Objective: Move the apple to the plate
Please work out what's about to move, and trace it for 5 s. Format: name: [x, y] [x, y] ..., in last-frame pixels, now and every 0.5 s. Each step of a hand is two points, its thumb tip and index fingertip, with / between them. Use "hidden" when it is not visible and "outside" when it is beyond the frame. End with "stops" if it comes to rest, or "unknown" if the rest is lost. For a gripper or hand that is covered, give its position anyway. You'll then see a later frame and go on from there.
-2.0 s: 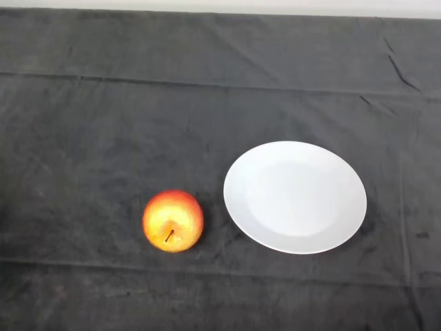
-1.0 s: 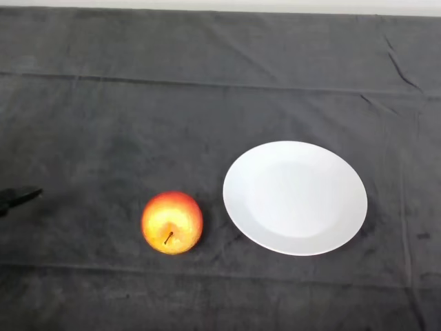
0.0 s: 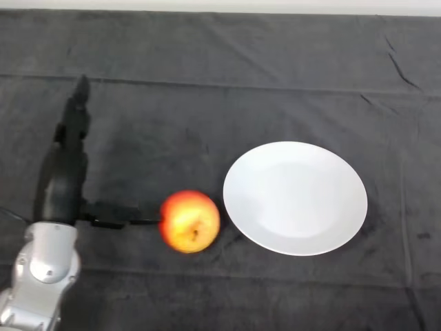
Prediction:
red and yellow apple: [189, 221] [195, 209] [199, 214] [198, 208] [197, 196] [207, 166] [240, 162] [275, 179] [282, 185] [274, 177] [267, 180]
black five-fingered robot hand: [161, 219]/[84, 76] [197, 245]/[145, 101] [208, 259]/[165, 123] [220, 252]/[178, 117] [222, 223]/[213, 159] [226, 202]/[225, 128] [258, 199]/[258, 121] [287, 218]/[299, 141] [292, 224]/[307, 150] [291, 240]/[289, 106] [265, 223]/[256, 82]

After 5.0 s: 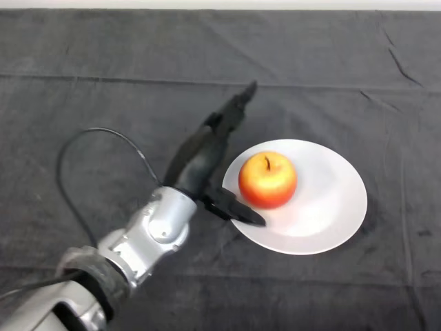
red and yellow apple: [267, 180] [269, 177] [272, 174] stops
black five-fingered robot hand: [265, 223]/[256, 82] [198, 182]/[146, 28] [97, 148]/[7, 0] outside outside outside outside outside outside outside outside

